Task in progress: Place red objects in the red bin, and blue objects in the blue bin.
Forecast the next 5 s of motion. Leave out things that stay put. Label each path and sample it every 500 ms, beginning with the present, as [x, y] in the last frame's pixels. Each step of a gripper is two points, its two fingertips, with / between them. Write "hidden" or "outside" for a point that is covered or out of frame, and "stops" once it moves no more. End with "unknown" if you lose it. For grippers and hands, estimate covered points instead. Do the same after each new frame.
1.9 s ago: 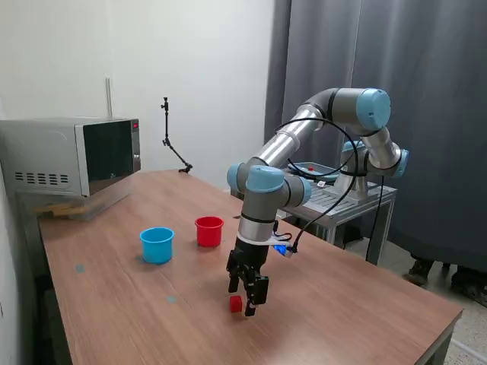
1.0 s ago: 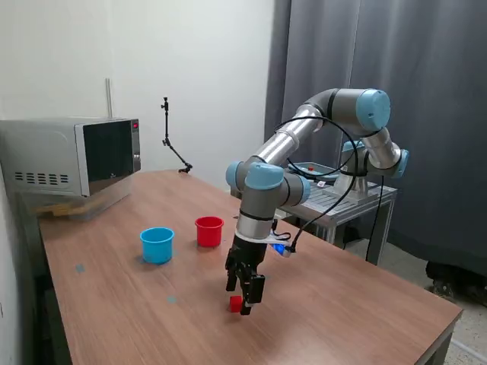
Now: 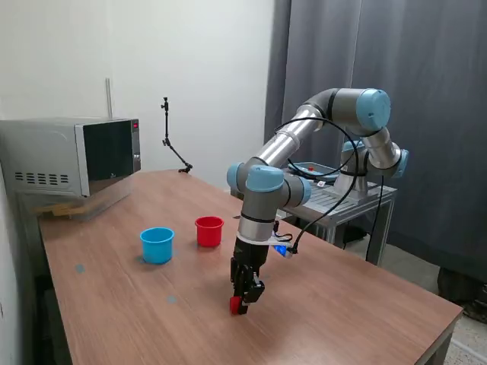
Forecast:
small red cube: [236, 305] [235, 297] [230, 264] [218, 232] [214, 226] [210, 219] [211, 214] hidden hidden hidden hidden
black two-finger gripper: [237, 303]/[242, 312] [236, 295]/[241, 303] [231, 264]/[235, 271] [218, 232]/[221, 238] [214, 226]/[216, 232] [211, 220]/[212, 225] [212, 214]/[212, 220] [211, 212]/[211, 219] [222, 201]/[222, 209] [248, 199]/[252, 213] [262, 210]/[272, 226]

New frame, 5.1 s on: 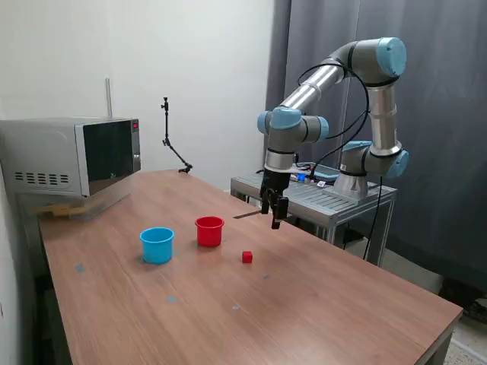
black two-finger gripper: [264, 213]/[275, 228] [258, 224]/[269, 240] [257, 232]/[269, 248] [256, 240]/[268, 255] [254, 244]/[267, 259] [252, 244]/[264, 259] [248, 244]/[261, 259] [246, 244]/[258, 259] [246, 247]/[257, 260] [246, 251]/[255, 261] [243, 249]/[250, 256]

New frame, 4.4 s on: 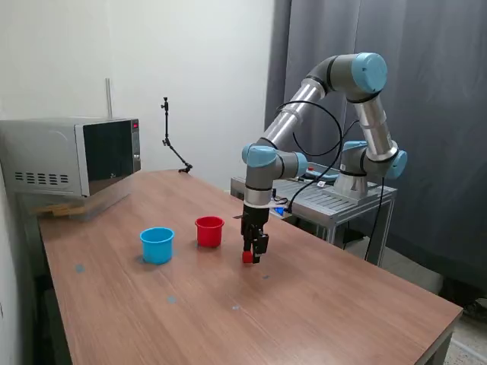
small red cube: [247, 257] [244, 253] [240, 249] [234, 239] [226, 227] [218, 217] [217, 216] [216, 215] hidden hidden hidden
black two-finger gripper: [247, 252]/[256, 262] [244, 249]/[251, 257] [241, 247]/[247, 253] [235, 238]/[239, 243] [227, 226]/[230, 231] [219, 216]/[221, 222] [218, 215]/[220, 221] [217, 211]/[220, 220] [218, 198]/[222, 212] [228, 177]/[234, 190] [249, 151]/[262, 163]

